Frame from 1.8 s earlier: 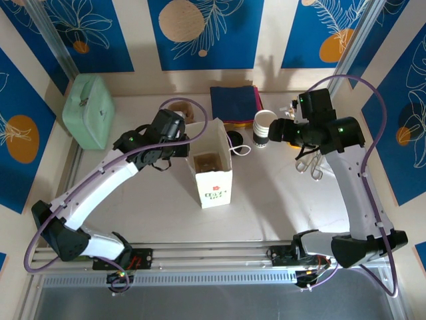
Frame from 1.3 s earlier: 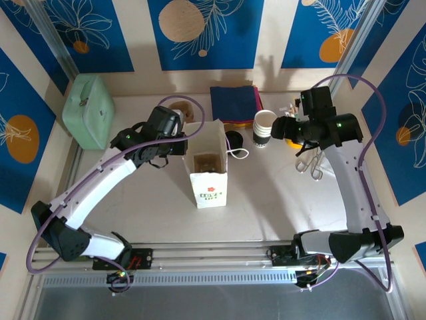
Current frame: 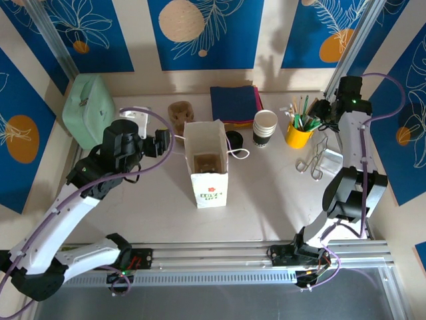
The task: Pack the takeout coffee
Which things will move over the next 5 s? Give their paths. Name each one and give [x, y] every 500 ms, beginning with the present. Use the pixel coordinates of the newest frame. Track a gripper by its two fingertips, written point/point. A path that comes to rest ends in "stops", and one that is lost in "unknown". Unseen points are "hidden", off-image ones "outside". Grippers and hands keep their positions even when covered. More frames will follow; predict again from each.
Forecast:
green wrapped straw: [307, 124] [307, 124] [307, 124] [307, 124] [307, 122] [308, 116] [306, 104] [302, 90] [271, 103] [241, 117] [210, 130]
robot's left gripper: [141, 126]/[164, 129] [132, 131]/[157, 133] [131, 131]/[156, 133] [131, 131]/[156, 133] [133, 132]/[158, 134] [134, 133]/[159, 134] stops
robot's right gripper: [315, 115]/[330, 123] [314, 116]/[325, 123] [313, 117]/[322, 122] [313, 120]/[318, 123] [315, 120]/[316, 121] [324, 106]/[324, 106] [332, 94]/[332, 94] [322, 81]/[322, 81] [268, 96]/[268, 96] [234, 114]/[234, 114] [214, 116]/[214, 116]

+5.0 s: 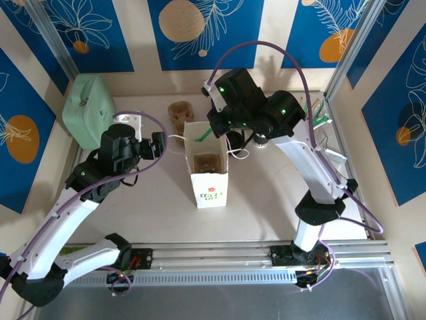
green wrapped straw: [210, 130] [206, 136] [202, 142] [198, 148] [200, 155] [203, 162] [205, 167] stops
robot's left gripper: [136, 132]/[161, 132] [135, 132]/[159, 132] [134, 133]/[159, 133] [134, 133]/[159, 133] [134, 133]/[158, 133] [130, 134]/[155, 132] [130, 134]/[155, 132] [129, 134]/[153, 132] stops
robot's right gripper: [214, 116]/[214, 116] [203, 119]/[203, 119] [198, 125]/[198, 125] [194, 130]/[196, 128] [190, 128]/[198, 123] [200, 99]/[214, 93] [227, 81]/[242, 79] [226, 93]/[242, 91] [224, 105]/[239, 102] [229, 106]/[244, 105] [228, 109]/[242, 109]

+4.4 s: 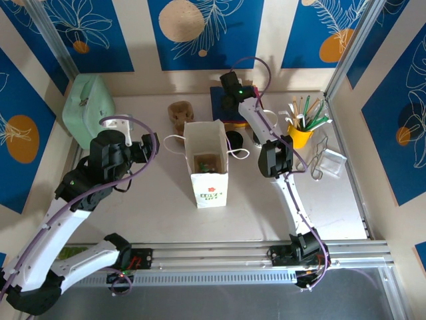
navy blue napkin: [233, 103] [233, 103] [232, 103] [231, 103] [230, 104] [229, 101] [226, 89] [222, 74] [206, 99] [193, 129] [195, 136]
robot's left gripper: [128, 136]/[152, 134] [128, 136]/[152, 134] [130, 138]/[153, 137] [130, 137]/[153, 136] [130, 137]/[153, 136] [130, 137]/[153, 136] [130, 137]/[153, 136] [137, 136]/[160, 136] [146, 142]/[167, 144] [149, 149]/[169, 150] [146, 152]/[166, 151]
robot's right gripper: [228, 105]/[243, 104] [228, 109]/[243, 108] [229, 112]/[239, 113] [230, 112]/[237, 113] [229, 111]/[236, 111] [230, 106]/[233, 107] [232, 91]/[232, 91] [229, 76]/[229, 76] [213, 108]/[213, 108] [205, 136]/[206, 136] [201, 147]/[202, 147]

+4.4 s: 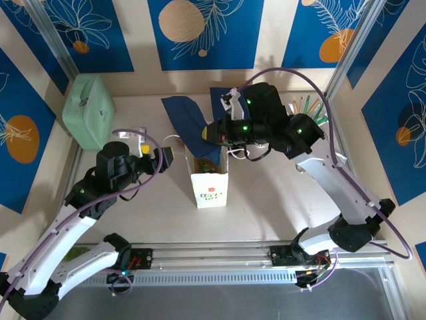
navy blue napkin: [193, 128] [195, 135] [197, 142] [199, 148] [201, 150] [204, 154] [206, 157] stops
robot's left gripper: [149, 146]/[169, 147] [146, 152]/[166, 152] [146, 153]/[166, 152] [147, 154]/[166, 154] [146, 154]/[166, 154] [146, 154]/[166, 153] [141, 155]/[162, 154] [139, 156]/[160, 155] [133, 157]/[155, 156] stops
robot's right gripper: [205, 135]/[205, 135] [201, 144]/[202, 144] [207, 152]/[207, 152] [209, 156]/[209, 156] [209, 162]/[210, 162] [203, 157]/[212, 156] [197, 145]/[208, 144] [196, 138]/[207, 136] [208, 105]/[222, 101] [228, 79]/[242, 77] [230, 86]/[243, 85]

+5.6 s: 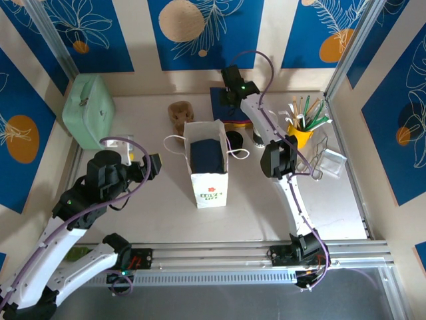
robot's right gripper: [226, 100]/[238, 99] [225, 104]/[238, 103] [226, 110]/[242, 108] [228, 112]/[240, 112] [230, 112]/[237, 113] [232, 112]/[235, 112] [233, 106]/[234, 106] [228, 104]/[242, 105] [228, 113]/[244, 113] [232, 113]/[239, 113] [231, 112]/[236, 112]

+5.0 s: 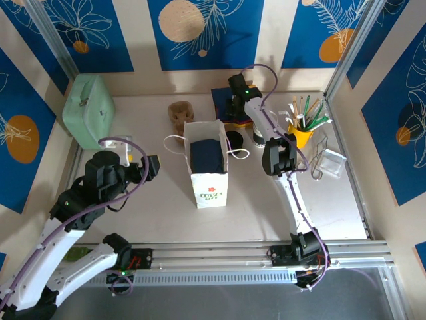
navy blue napkin: [231, 105] [231, 101] [230, 77] [227, 71] [217, 78] [197, 114] [195, 135] [197, 145] [196, 146] [201, 150] [202, 152]
robot's right gripper: [231, 113]/[236, 113] [232, 105]/[235, 105] [235, 87]/[236, 88] [239, 70]/[239, 70] [229, 81]/[229, 81] [210, 117]/[210, 117] [206, 135]/[207, 135] [208, 147]/[208, 147] [209, 152]/[209, 152] [211, 159]/[211, 159] [213, 161]/[213, 161]

